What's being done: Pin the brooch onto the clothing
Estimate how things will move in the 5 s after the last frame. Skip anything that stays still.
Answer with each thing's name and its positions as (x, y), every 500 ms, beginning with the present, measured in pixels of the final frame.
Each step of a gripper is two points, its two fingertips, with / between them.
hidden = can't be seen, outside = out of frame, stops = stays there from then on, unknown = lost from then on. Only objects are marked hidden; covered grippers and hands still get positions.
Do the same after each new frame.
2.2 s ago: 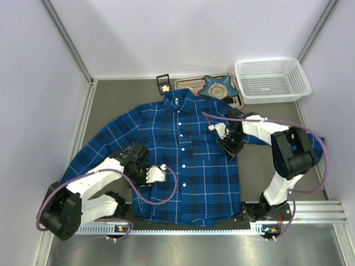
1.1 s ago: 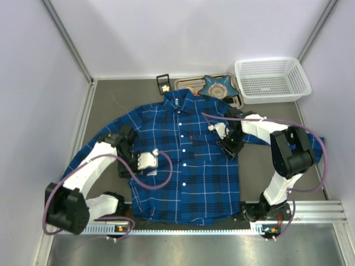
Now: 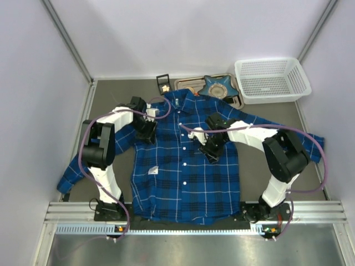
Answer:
blue plaid shirt: (184, 154) (185, 150) (187, 147) (189, 144) stops
robot's left gripper: (149, 144)/(155, 145) (147, 157)/(151, 160) (153, 152)/(156, 152) (154, 152)/(157, 152) stops
robot's right gripper: (210, 162)/(212, 158) (211, 155)/(213, 151) (215, 136)/(217, 132) (181, 156)/(181, 148) (163, 186)/(163, 178) (159, 191)/(159, 184) (159, 188)/(159, 188) (153, 187)/(153, 187) (147, 195)/(147, 192) (158, 188)/(158, 183) (160, 192)/(160, 187)

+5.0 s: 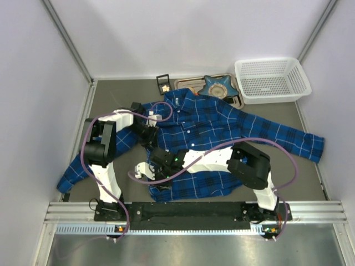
blue plaid shirt: (189, 144) (188, 145) (187, 145) (187, 145) (187, 145) (187, 145) (187, 145) (186, 145) (185, 146) (185, 152) (186, 157)
robot's left gripper: (157, 152)/(159, 152) (157, 152)/(159, 152) (157, 152)/(159, 152) (153, 146)/(159, 148) (149, 158)/(150, 167) (154, 190)/(147, 200) (156, 193)/(148, 202) (159, 189)/(159, 189) (151, 185)/(151, 185) (148, 188)/(145, 194) (150, 178)/(143, 199)
robot's right gripper: (160, 191)/(159, 187) (156, 192)/(156, 192) (154, 199)/(154, 195) (185, 154)/(186, 144) (236, 170)/(240, 161) (248, 194)/(243, 179) (247, 195)/(243, 188) (242, 182)/(242, 182) (243, 175)/(243, 175) (242, 187)/(239, 181) (245, 193)/(235, 169)

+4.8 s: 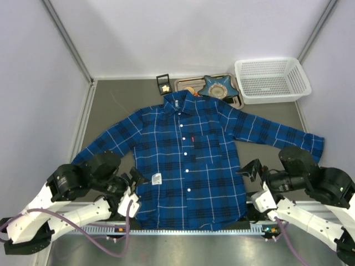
robot's left gripper: (150, 181)/(139, 201) (160, 145)/(166, 163) (158, 92)/(168, 92) (161, 84)/(169, 83) (160, 84)/(164, 82) (161, 90)/(165, 88) (162, 88)/(165, 86) (162, 88)/(165, 86) (163, 85)/(163, 85) (158, 82)/(158, 82) (160, 86)/(160, 86)
robot's right gripper: (245, 194)/(235, 173) (226, 153)/(229, 132) (215, 114)/(225, 107) (213, 112)/(224, 107) (213, 112)/(224, 107) (213, 112)/(225, 107) (213, 113)/(225, 108) (214, 113)/(226, 108) (214, 114)/(226, 109) (215, 113)/(226, 107) (214, 111)/(222, 102)

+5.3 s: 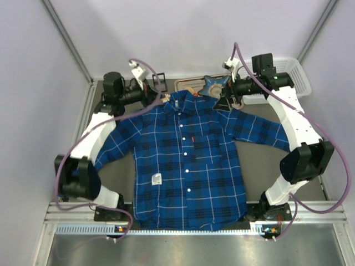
gold brooch: (165, 99) (181, 131) (182, 123) (181, 120) (180, 119) (180, 120) (181, 122) (188, 118) (195, 115) (199, 116) (195, 123)
robot's left gripper: (165, 95)/(165, 95) (182, 133)/(182, 133) (183, 125)/(183, 125) (183, 124)/(183, 124) (182, 122)/(182, 122) (183, 125)/(183, 125) (183, 126)/(183, 126) (179, 124)/(181, 135) (157, 107)/(167, 119) (177, 113)/(181, 125) (190, 117)/(193, 131)
robot's right gripper: (213, 108)/(219, 96) (201, 111)/(207, 116) (190, 121)/(192, 126) (188, 116)/(189, 120) (186, 122)/(186, 125) (186, 121)/(186, 124) (186, 122)/(186, 122) (188, 112)/(188, 112) (200, 102)/(200, 102) (202, 119)/(202, 119) (199, 123)/(199, 123)

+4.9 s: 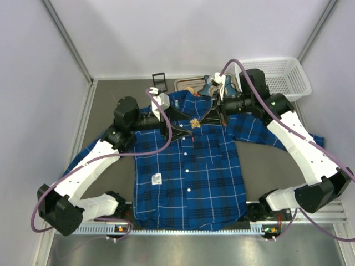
gold brooch: (195, 123) (194, 123) (194, 123) (193, 122) (193, 122) (193, 120) (192, 122) (192, 124) (192, 126) (190, 125) (188, 127)
robot's left gripper: (189, 117)/(192, 131) (191, 117)/(194, 126) (192, 119)/(195, 127) (193, 120)/(195, 126) (193, 121)/(194, 123) (177, 117)/(183, 133) (179, 114)/(184, 125) (188, 116)/(191, 129) (190, 114)/(193, 126) (188, 119)/(191, 132) (184, 118)/(186, 126)
robot's right gripper: (199, 123)/(199, 123) (199, 123)/(199, 123) (198, 123)/(198, 123) (197, 123)/(197, 123) (197, 122)/(197, 122) (200, 119)/(200, 119) (196, 122)/(196, 122) (196, 124)/(196, 124) (195, 125)/(195, 125) (195, 125)/(195, 125) (192, 126)/(192, 126)

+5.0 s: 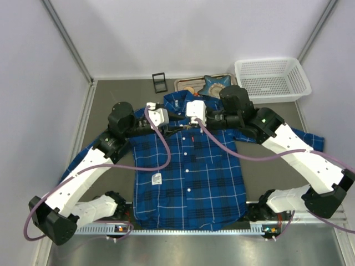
gold brooch: (187, 127) (187, 126) (182, 120) (158, 108) hidden hidden (150, 121) (151, 124) (149, 125) (142, 130) (142, 130)
robot's left gripper: (184, 118)/(186, 127) (188, 127)/(188, 130) (182, 118)/(182, 118) (154, 108)/(154, 108) (147, 116)/(147, 116) (149, 119)/(149, 119) (150, 122)/(150, 122) (151, 123)/(151, 123) (150, 122)/(150, 122) (141, 130)/(141, 130) (141, 129)/(141, 129)
robot's right gripper: (191, 126)/(191, 126) (190, 129)/(190, 129) (193, 121)/(197, 105) (181, 128)/(186, 116) (156, 141)/(157, 137) (158, 147)/(159, 143) (161, 150)/(161, 143) (163, 139)/(163, 130) (163, 138)/(163, 131) (168, 140)/(167, 133) (163, 138)/(161, 133)

